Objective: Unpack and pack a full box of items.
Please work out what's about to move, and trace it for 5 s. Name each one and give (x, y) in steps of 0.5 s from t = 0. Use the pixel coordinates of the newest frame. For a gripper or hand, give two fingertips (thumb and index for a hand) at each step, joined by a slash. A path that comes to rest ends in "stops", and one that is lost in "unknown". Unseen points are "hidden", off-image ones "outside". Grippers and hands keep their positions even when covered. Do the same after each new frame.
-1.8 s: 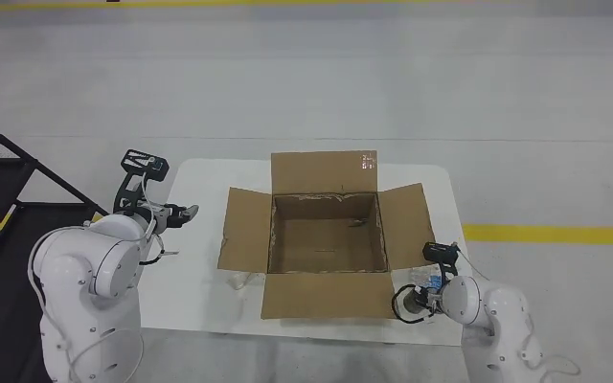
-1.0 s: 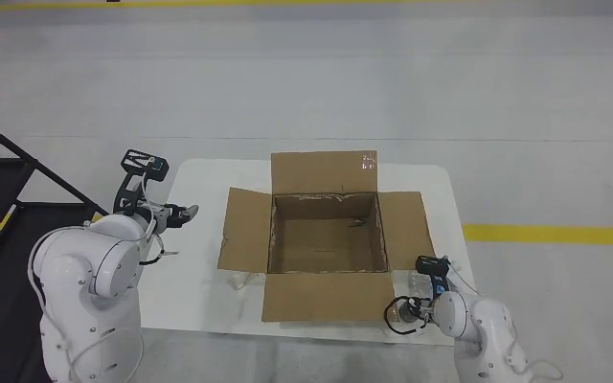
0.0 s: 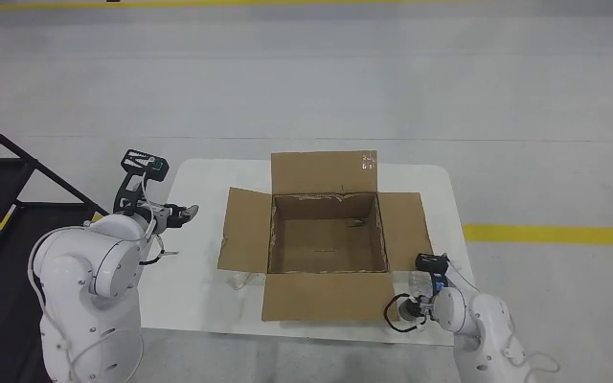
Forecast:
small dark metallic item: (357, 222) (357, 222) (357, 222) (357, 222) (357, 222) (357, 222) (357, 222) (359, 220) (362, 217) stops
right gripper: (411, 299)/(413, 309) (423, 286)/(428, 295) (432, 269)/(436, 278) (437, 250)/(439, 260) (443, 232)/(442, 242) (448, 216)/(446, 229) (431, 206)/(429, 225) (423, 202)/(423, 217) (420, 199)/(421, 209) (416, 194)/(419, 200) (408, 192)/(411, 197)

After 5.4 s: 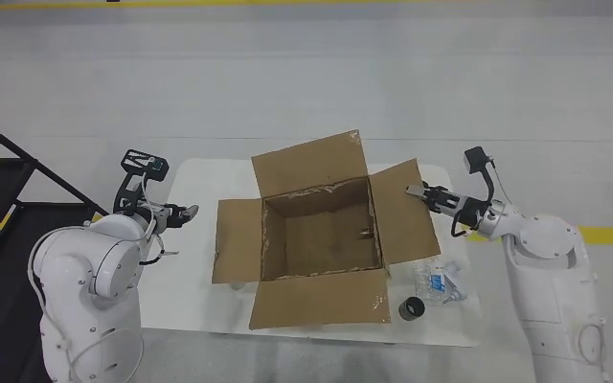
right gripper: (406, 189)/(409, 193) (403, 185)/(406, 190) (406, 194)/(409, 201) (411, 208)/(415, 215) (432, 168)/(435, 199) (385, 181)/(383, 201) (367, 189)/(364, 204) (360, 191)/(357, 207) (351, 198)/(351, 214) (347, 225)/(351, 240) (349, 241)/(352, 257)
human hand on the right: outside outside outside outside outside outside outside (604, 192)/(580, 191) (611, 196)/(587, 192) (611, 214)/(585, 208) outside

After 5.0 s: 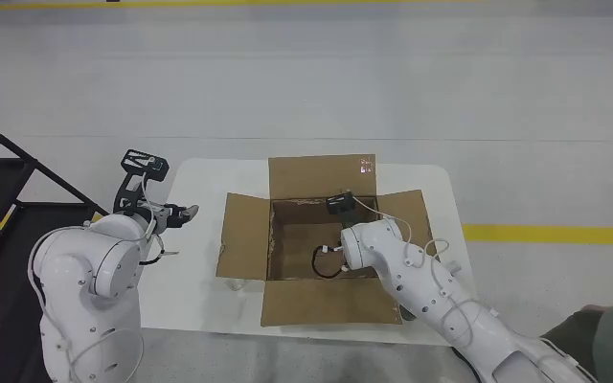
right gripper: (349, 241)/(352, 257) (342, 252)/(347, 267) (338, 259)/(344, 273) (338, 263)/(344, 275) (339, 266)/(345, 277) (340, 268)/(344, 276) (339, 266)/(342, 272) (339, 257)/(341, 263) (339, 244)/(342, 250) (340, 237)/(343, 242) (342, 226)/(345, 232)
human hand on the right: outside (611, 210)/(596, 204) (611, 212)/(595, 206) (611, 217)/(592, 212) (611, 223)/(587, 217) (608, 232)/(580, 221) (607, 234)/(583, 219) (611, 219)/(589, 212) outside (611, 250)/(606, 242) outside

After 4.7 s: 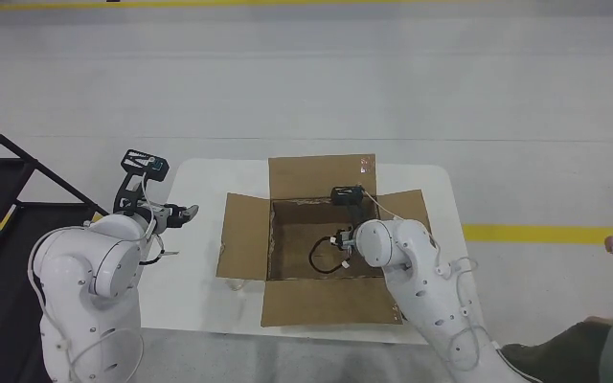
open cardboard box: (327, 239) (327, 239) (327, 239) (327, 239) (327, 239) (325, 239) (323, 239) (320, 238) (311, 238) stops
right gripper: (340, 237)/(343, 242) (344, 219)/(346, 225) (375, 219)/(378, 226) (385, 222)/(388, 229) (410, 214)/(414, 222) (419, 220)/(423, 229) (423, 230)/(426, 240) (426, 240)/(429, 252) (413, 248)/(417, 258) (403, 251)/(407, 262) (400, 252)/(405, 264)

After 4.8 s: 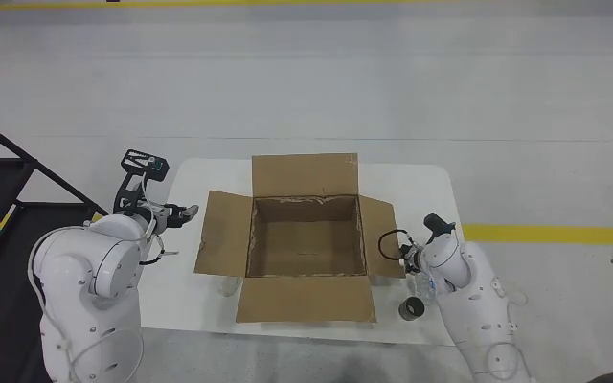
open cardboard box: (306, 237) (306, 237) (303, 237) (302, 237) (300, 236) (303, 235) (317, 234) (329, 236) stops
right gripper: (400, 252)/(405, 263) (400, 253)/(405, 264) (406, 246)/(414, 260) (416, 233)/(427, 256) (398, 240)/(407, 253) (389, 246)/(394, 250) (405, 245)/(409, 250) (423, 245)/(429, 253) (454, 239)/(466, 257) (486, 256)/(494, 273) (498, 260)/(502, 275)

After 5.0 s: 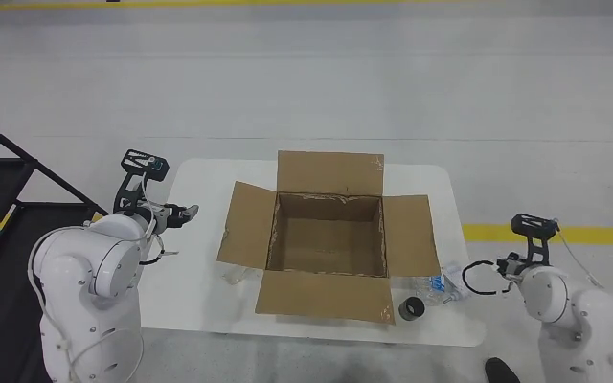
white charger with cable: (455, 282) (455, 282) (455, 282) (455, 282) (456, 281) (458, 279) (460, 276) (502, 247) (486, 240) (439, 234) (389, 227)
right gripper: (498, 260)/(502, 275) (479, 265)/(483, 279) (463, 269)/(466, 282) (454, 272)/(458, 284) (453, 273)/(456, 284) (455, 272)/(458, 282) (457, 271)/(459, 279) (498, 246)/(500, 256) (481, 240)/(483, 251) (435, 234)/(437, 244) (385, 226)/(387, 236)

